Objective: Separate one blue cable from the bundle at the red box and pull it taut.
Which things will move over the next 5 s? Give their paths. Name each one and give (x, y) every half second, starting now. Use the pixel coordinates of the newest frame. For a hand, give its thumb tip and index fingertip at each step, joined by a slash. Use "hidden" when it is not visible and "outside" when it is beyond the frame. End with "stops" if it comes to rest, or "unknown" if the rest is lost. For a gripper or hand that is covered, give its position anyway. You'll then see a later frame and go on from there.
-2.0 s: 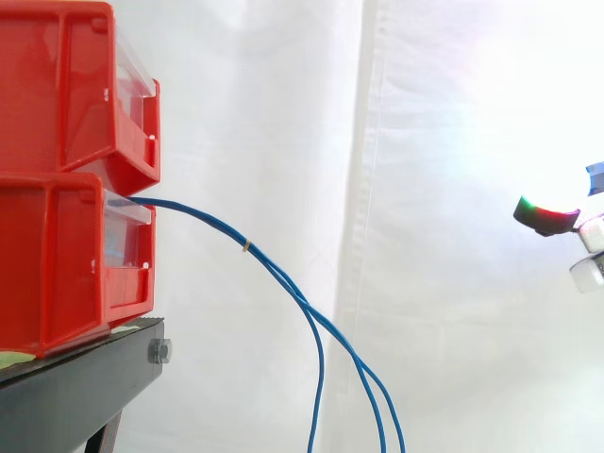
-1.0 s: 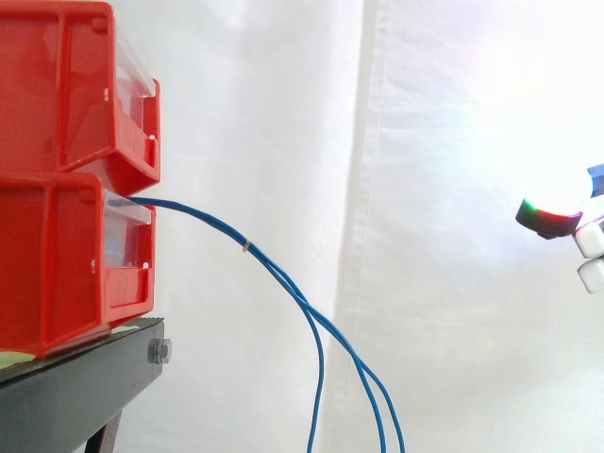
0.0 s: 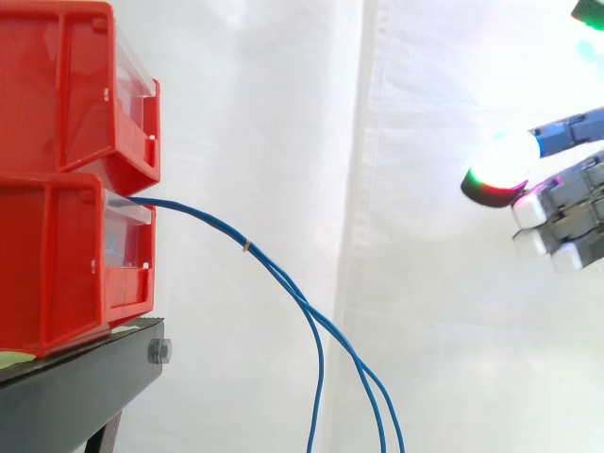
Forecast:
five-fingered robot hand: (576, 45)/(479, 160) (486, 119)/(405, 219) (415, 160)/(340, 252) (376, 177)/(295, 271) (338, 196)/(254, 295) (330, 216)/(245, 316) (312, 234)/(227, 324) (295, 252)/(209, 332) (280, 259)/(194, 329) (273, 241)/(202, 296) (274, 238)/(208, 287)

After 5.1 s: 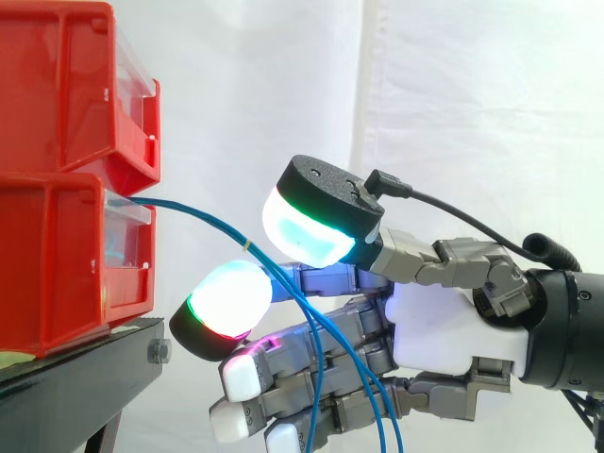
blue cable bundle: (296, 295) (296, 295) (298, 295) (301, 292) (306, 290) (312, 287) (318, 283) (312, 285) (306, 289) (305, 291) (316, 288)
five-fingered robot hand: (275, 238)/(209, 287) (272, 241)/(213, 279) (271, 238)/(215, 273) (272, 228)/(215, 271) (270, 223)/(215, 265) (266, 222)/(216, 256) (263, 221)/(216, 248) (261, 226)/(217, 245) (262, 234)/(223, 249) (265, 236)/(233, 252) (268, 220)/(242, 253)

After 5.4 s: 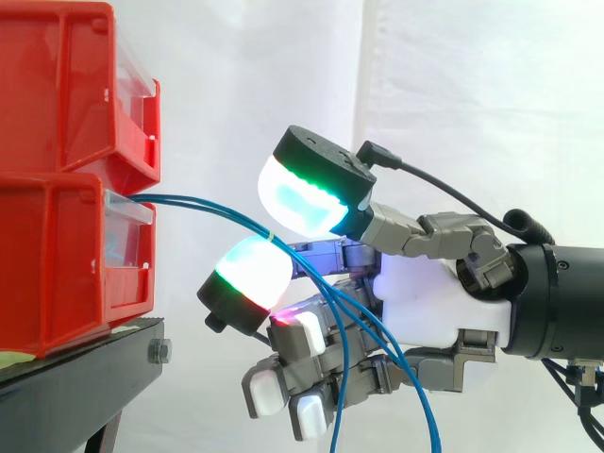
five-fingered robot hand: (270, 208)/(248, 253) (270, 224)/(253, 252) (276, 229)/(256, 251) (282, 234)/(260, 250) (283, 233)/(260, 249) (278, 227)/(257, 248) (274, 221)/(255, 246) (272, 219)/(250, 245) (264, 216)/(251, 242) (269, 200)/(244, 236) (275, 201)/(239, 235)

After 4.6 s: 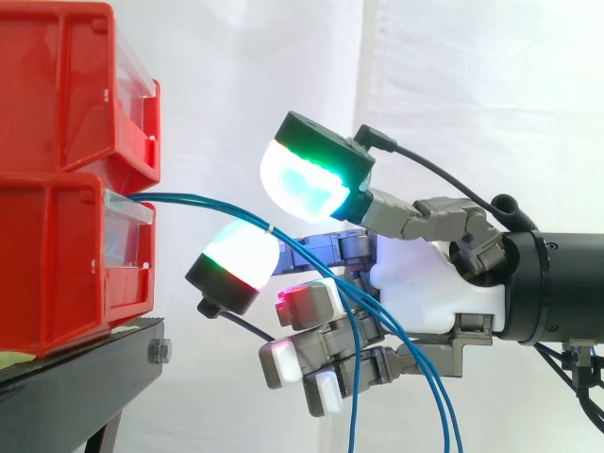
blue cable bundle: (333, 279) (322, 286) (323, 290) (333, 285) (334, 284) (335, 281) (336, 278) (339, 277) (341, 276) (346, 271) (351, 267)
five-fingered robot hand: (272, 194)/(242, 234) (276, 203)/(238, 236) (280, 221)/(241, 255) (279, 214)/(240, 254) (274, 217)/(239, 251) (273, 212)/(241, 243) (276, 203)/(246, 239) (274, 204)/(256, 239) (273, 206)/(266, 239) (274, 204)/(275, 235) (276, 203)/(283, 232)

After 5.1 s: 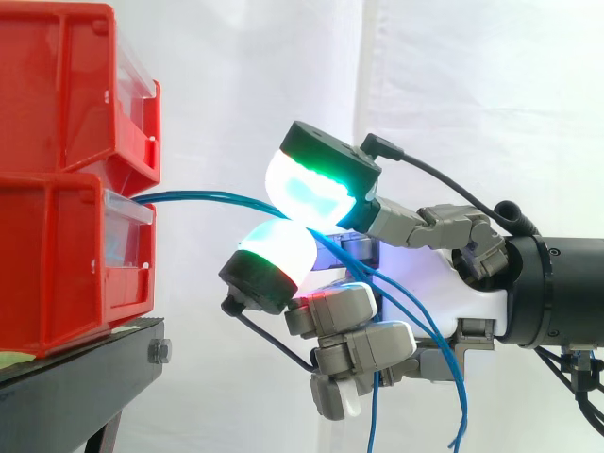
blue cable bundle: (352, 266) (353, 265) (353, 264) (354, 264) (353, 261) (352, 259) (356, 261) (357, 261) (355, 260) (358, 258) (364, 256)
five-fingered robot hand: (277, 203)/(285, 231) (276, 177)/(283, 228) (275, 176)/(280, 227) (274, 183)/(278, 226) (272, 194)/(273, 224) (272, 194)/(270, 222) (282, 209)/(270, 221) (284, 187)/(271, 221) (275, 184)/(276, 223) (284, 199)/(281, 221) (305, 203)/(283, 217)

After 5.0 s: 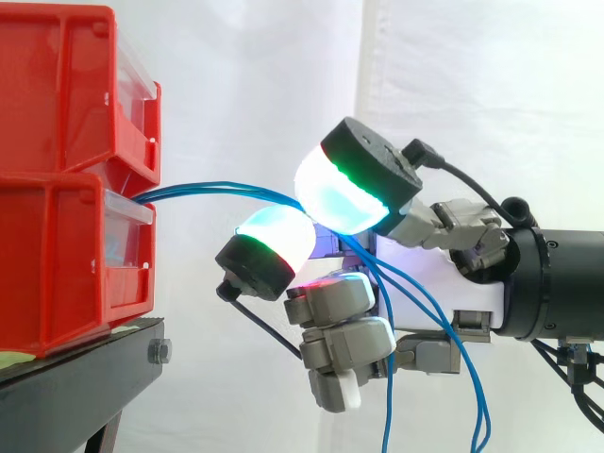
five-fingered robot hand: (305, 203)/(283, 217) (271, 182)/(276, 218) (272, 190)/(282, 220) (277, 189)/(285, 220) (285, 181)/(278, 219) (279, 180)/(273, 216) (271, 184)/(274, 214) (279, 189)/(279, 217) (287, 193)/(280, 218) (286, 186)/(273, 215) (286, 180)/(267, 212)

